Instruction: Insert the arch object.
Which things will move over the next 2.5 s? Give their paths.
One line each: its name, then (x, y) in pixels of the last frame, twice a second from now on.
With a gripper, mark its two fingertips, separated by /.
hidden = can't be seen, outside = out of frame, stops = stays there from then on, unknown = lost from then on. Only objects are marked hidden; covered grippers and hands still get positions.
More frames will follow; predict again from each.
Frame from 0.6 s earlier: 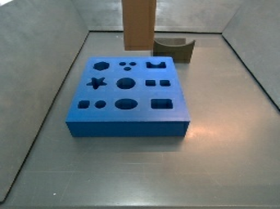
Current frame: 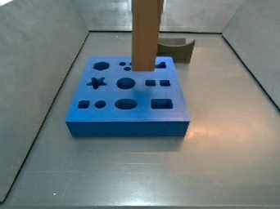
brown arch peg: (146, 33) (153, 35) (156, 35) (159, 34) (161, 39) (163, 44)
robot gripper: (132, 12)/(164, 12) (140, 20)/(169, 20) (143, 20)/(172, 20) (146, 20)/(174, 20) (149, 26)/(176, 27) (151, 33)/(178, 34)

